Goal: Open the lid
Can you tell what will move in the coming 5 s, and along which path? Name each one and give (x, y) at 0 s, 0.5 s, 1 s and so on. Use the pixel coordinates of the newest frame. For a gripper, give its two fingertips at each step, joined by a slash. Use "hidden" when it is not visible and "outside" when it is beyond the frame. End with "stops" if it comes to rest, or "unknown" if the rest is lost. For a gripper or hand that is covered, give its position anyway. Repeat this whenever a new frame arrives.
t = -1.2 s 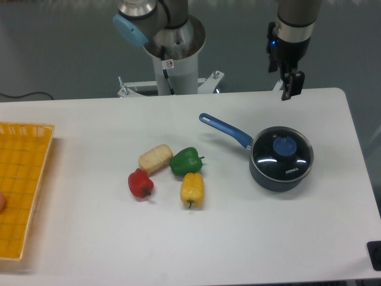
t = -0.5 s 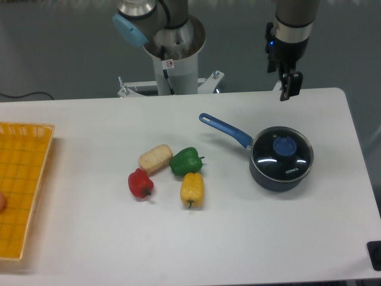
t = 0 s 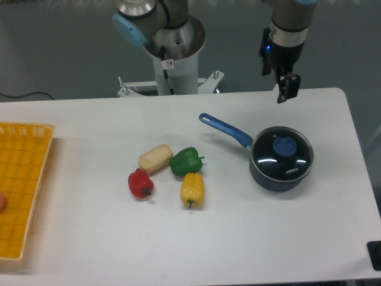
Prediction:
gripper: (281, 101)/(267, 75) (271, 108)/(254, 84) (279, 112)/(259, 88) (289, 118)/(264, 96) (296, 119)/(270, 98) (302, 122)/(267, 113) (308, 132)/(273, 138) (304, 139)/(269, 143) (304, 148)/(269, 148) (306, 149)/(272, 148) (306, 151)/(272, 150)

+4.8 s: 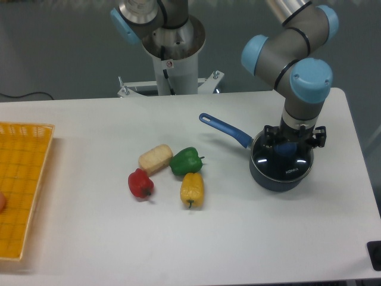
glass pot lid with blue knob: (282, 154) (282, 154) (282, 154) (282, 154) (283, 154) (283, 154) (283, 152) (281, 151) (271, 155) (256, 162) (248, 164)
gripper: (306, 151)/(273, 150) (304, 151)/(271, 150) (302, 150)/(271, 148) (300, 150)/(272, 148) (298, 151)/(274, 149) (297, 149)/(274, 147) (297, 149)/(273, 146) (295, 147)/(271, 141) (286, 150)/(262, 142) (262, 162)/(240, 151) (258, 164)/(236, 152)

